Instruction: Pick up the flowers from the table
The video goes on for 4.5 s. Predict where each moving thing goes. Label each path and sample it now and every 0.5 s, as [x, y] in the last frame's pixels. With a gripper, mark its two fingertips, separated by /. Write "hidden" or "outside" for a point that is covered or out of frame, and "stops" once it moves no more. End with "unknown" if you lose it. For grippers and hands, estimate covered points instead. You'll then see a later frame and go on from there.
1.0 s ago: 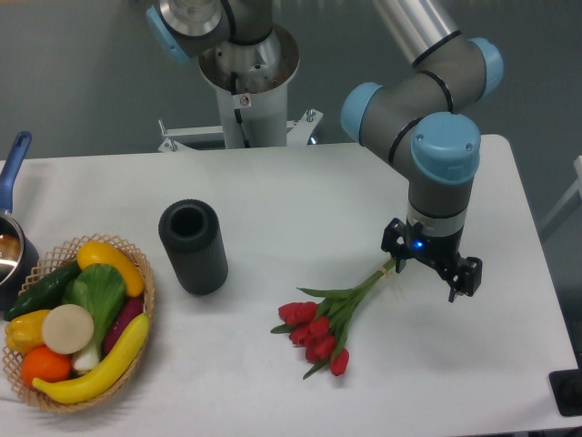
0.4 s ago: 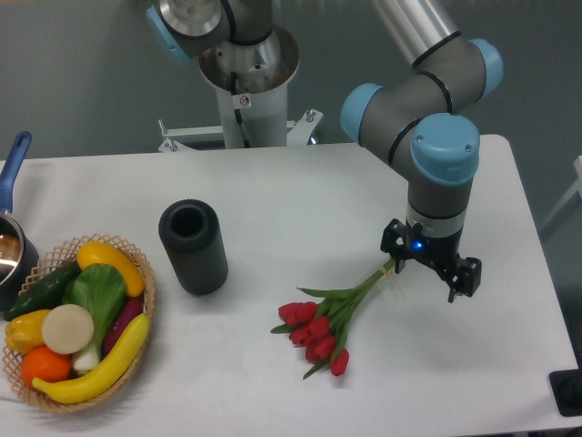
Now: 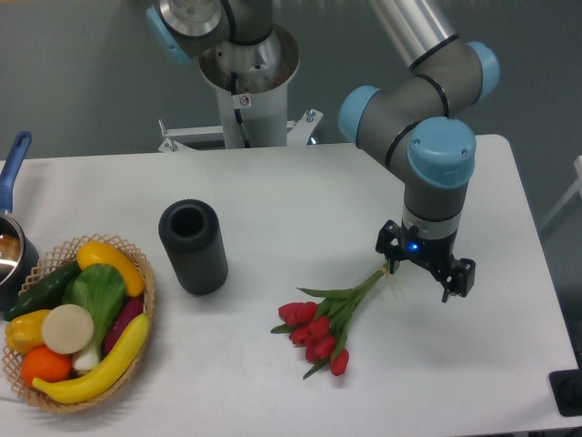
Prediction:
bunch of red tulips: [337, 311] [337, 311] [337, 311] [337, 311] [337, 311] [336, 310] [338, 310] [353, 308] [372, 305] [384, 300]
gripper: [447, 296]/[398, 270] [429, 301]/[383, 275] [391, 303]/[351, 275] [376, 302]/[338, 273] [368, 304]/[340, 282] [360, 298]/[348, 289] [360, 296]/[352, 290] [373, 293]/[365, 287] [398, 288]/[389, 283] [412, 282]/[402, 276]

